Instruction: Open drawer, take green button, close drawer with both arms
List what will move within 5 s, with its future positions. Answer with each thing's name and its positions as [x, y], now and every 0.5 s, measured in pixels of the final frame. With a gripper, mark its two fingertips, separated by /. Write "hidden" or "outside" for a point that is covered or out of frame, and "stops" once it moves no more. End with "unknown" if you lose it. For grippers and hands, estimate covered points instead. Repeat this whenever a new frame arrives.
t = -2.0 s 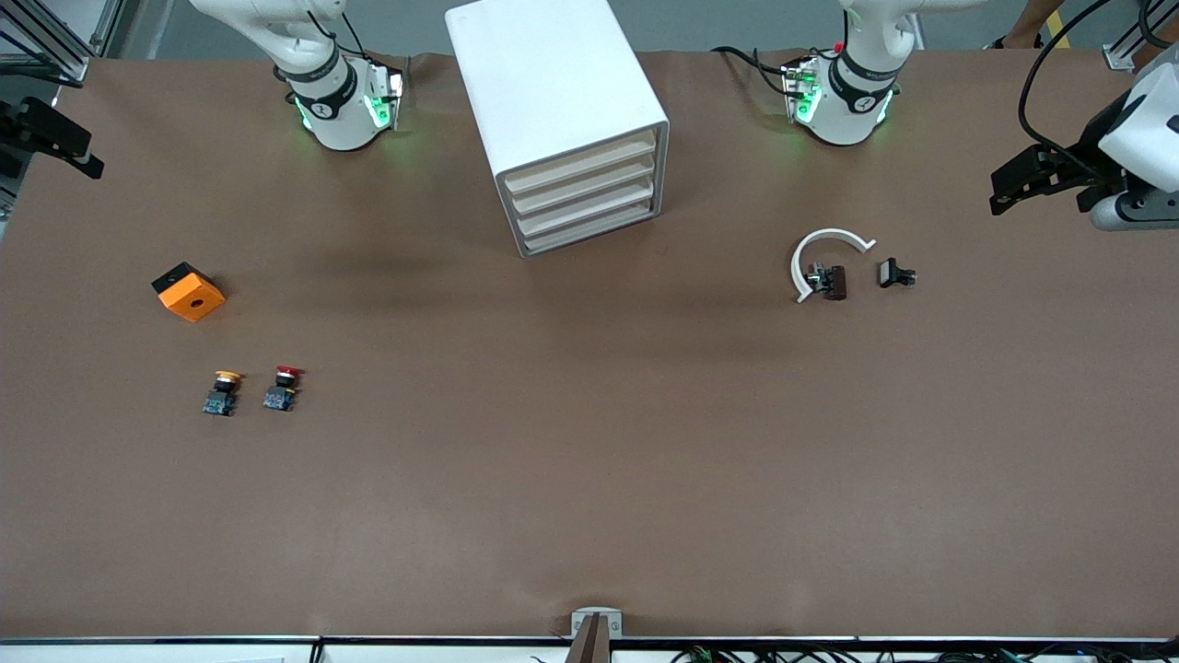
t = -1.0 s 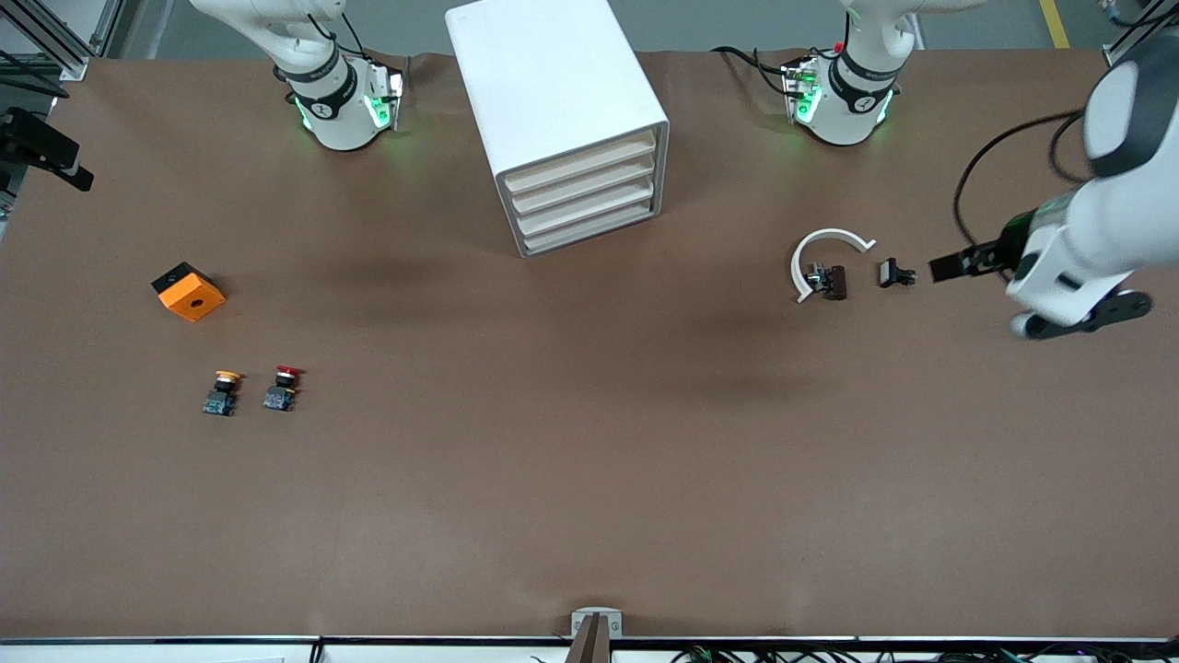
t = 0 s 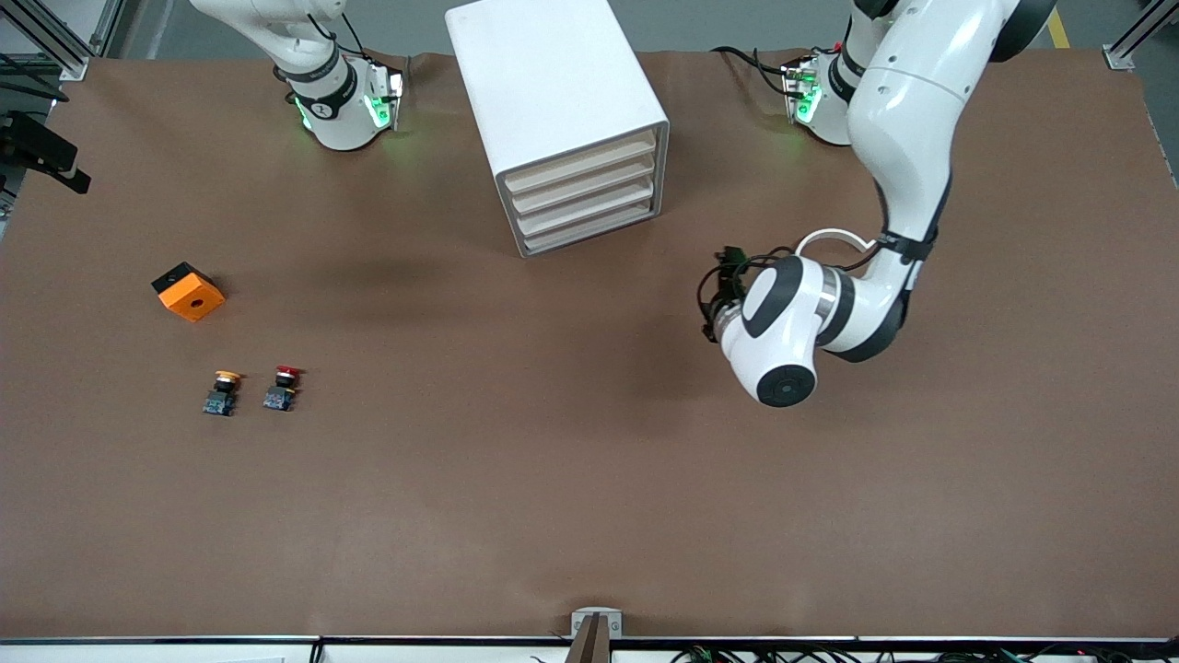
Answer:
white drawer: [571, 179] [571, 179] [571, 179] [571, 179] [571, 179] [594, 218] [601, 237] stops
robot's left gripper: [704, 301]/[716, 255] [640, 267]/[636, 226] [610, 233]/[604, 209] [598, 208]/[594, 192] [594, 202]/[593, 197] [617, 251]/[616, 246] [650, 302]/[647, 287] [690, 356]/[681, 314] [739, 374]/[739, 322] [792, 383]/[809, 325] [822, 370]/[854, 315]
robot's right gripper: [6, 187]/[85, 187] [9, 192]/[87, 193] [63, 256]/[131, 258] [55, 270]/[124, 273] [66, 264]/[132, 275] [118, 258]/[178, 282] [254, 245]/[309, 277] [403, 239]/[451, 274] [503, 241]/[545, 276] [545, 244]/[585, 276] [556, 255]/[596, 285]

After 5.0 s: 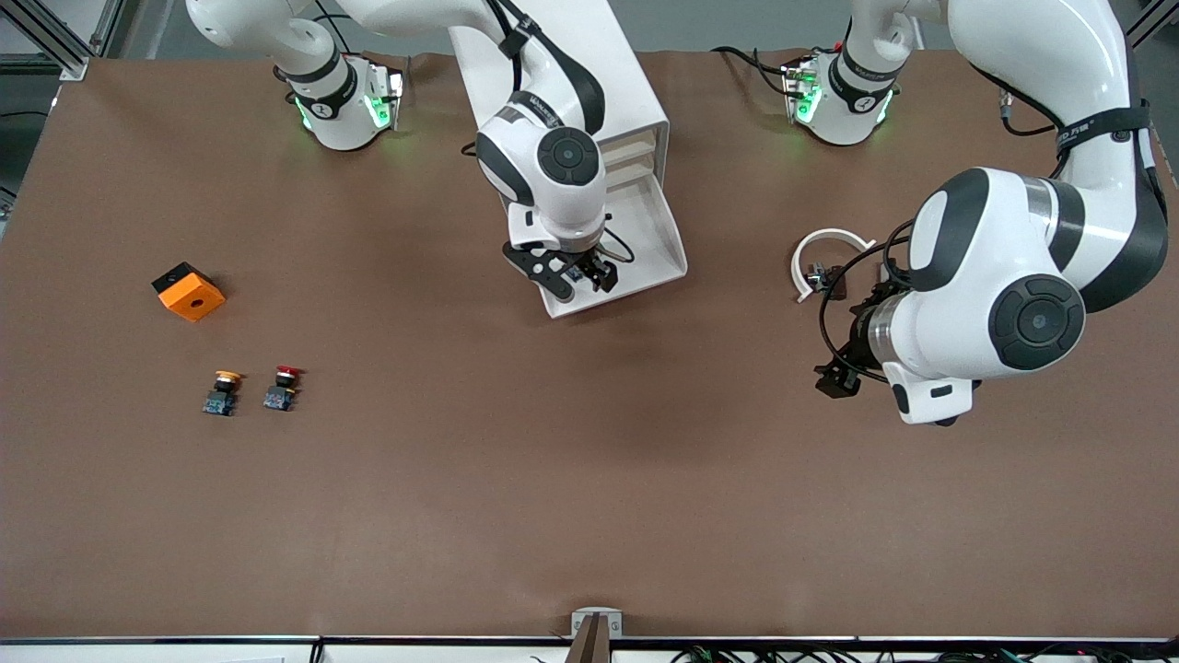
white drawer: [599, 243] [599, 243] [599, 243] [599, 243] [599, 243] [599, 243] [599, 243] [598, 241] [588, 218] [573, 182] [571, 179]
green push button: hidden hidden hidden hidden hidden hidden [565, 310] [480, 347] [397, 374] [357, 389] [349, 390]
robot's left gripper: [822, 370]/[854, 315] [832, 362]/[882, 321] [824, 350]/[879, 322] [773, 319]/[827, 300] [752, 287]/[805, 271] [716, 291]/[766, 277] [681, 310]/[728, 298] [643, 307]/[689, 298] [624, 271]/[668, 259] [604, 236]/[649, 224] [595, 223]/[639, 211]
robot's right gripper: [556, 255]/[596, 285] [563, 249]/[604, 274] [559, 254]/[599, 280] [558, 255]/[597, 282] [568, 264]/[587, 277] [572, 272]/[589, 285] [543, 307]/[562, 320] [458, 355]/[481, 362] [368, 389]/[391, 395] [340, 402]/[362, 407] [333, 401]/[354, 405]

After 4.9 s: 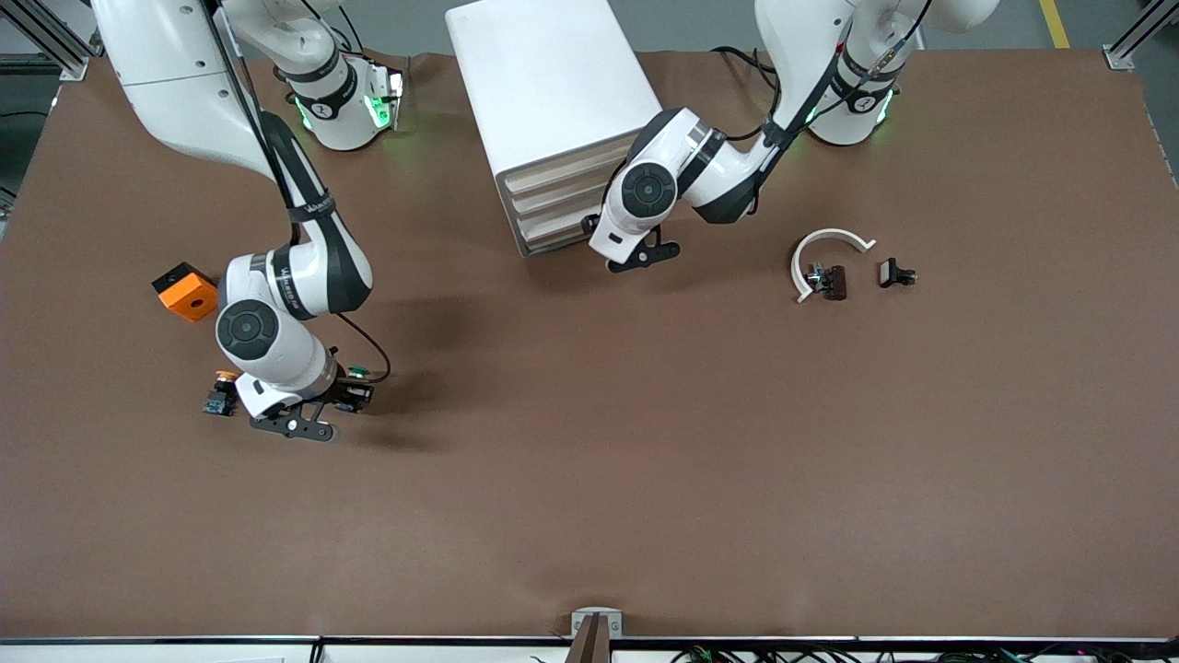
green push button: [352, 390] [330, 389] [328, 392] [331, 394] stops
robot's left gripper: [597, 225]/[641, 213] [590, 218]/[633, 205] [645, 295]/[691, 276] [794, 360]/[845, 334] [918, 373]/[982, 357] [977, 330]/[1052, 316] [1036, 274]/[1120, 261] [1089, 223]/[1174, 213] [1063, 207]/[1147, 201] [1030, 208]/[1113, 201] [1019, 208]/[1101, 201]
robot's right gripper: [336, 400]/[357, 404] [315, 398]/[335, 401] [310, 402]/[331, 405] [314, 404]/[335, 407] [322, 406]/[343, 408] [305, 401]/[349, 406] [244, 384]/[298, 390] [144, 332]/[202, 340] [96, 275]/[162, 277] [62, 261]/[131, 264] [19, 251]/[93, 256]

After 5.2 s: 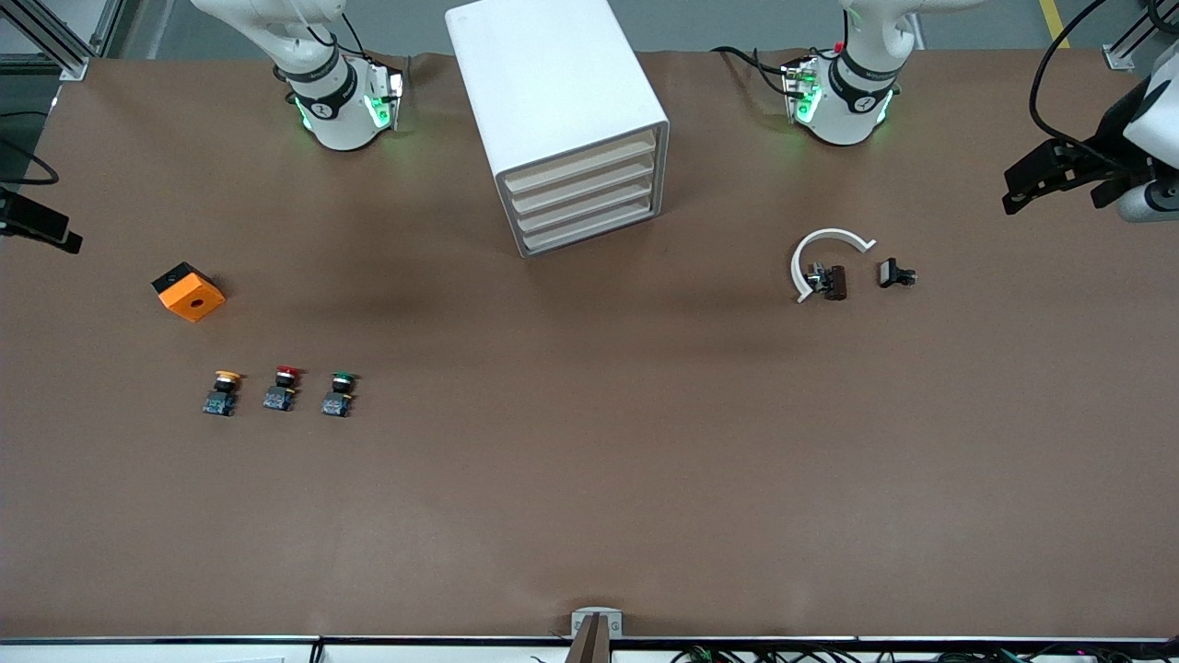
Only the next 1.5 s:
robot's right gripper: [1, 241]/[78, 247] outside/[67, 224] outside/[78, 189] [26, 176]/[104, 178]

